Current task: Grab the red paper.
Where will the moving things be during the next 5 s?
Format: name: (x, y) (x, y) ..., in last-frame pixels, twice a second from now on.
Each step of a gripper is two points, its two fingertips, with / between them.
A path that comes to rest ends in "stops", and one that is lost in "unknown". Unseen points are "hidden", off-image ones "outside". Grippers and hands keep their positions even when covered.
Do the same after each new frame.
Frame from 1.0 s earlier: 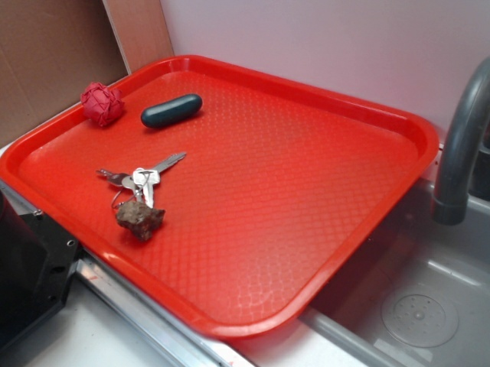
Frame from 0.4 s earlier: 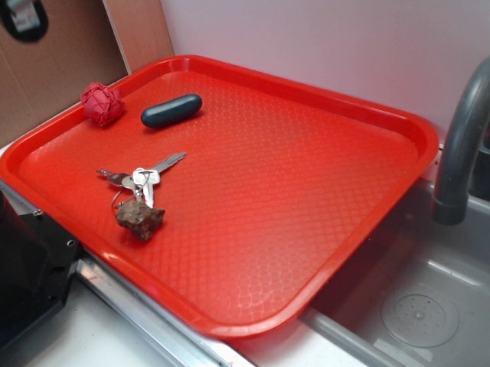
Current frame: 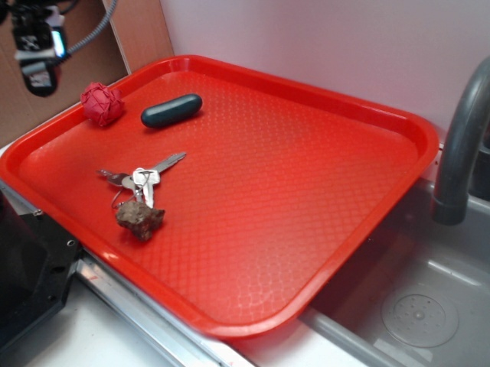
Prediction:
black robot gripper: (44, 92)/(59, 56) (83, 119)/(106, 82) (68, 110)/(92, 71) (50, 94)/(70, 49) (46, 91)/(66, 43) (49, 96)/(71, 51) (57, 105)/(82, 61) (66, 115)/(95, 73) (75, 125)/(108, 85) (77, 130)/(109, 92) (78, 135)/(111, 99)

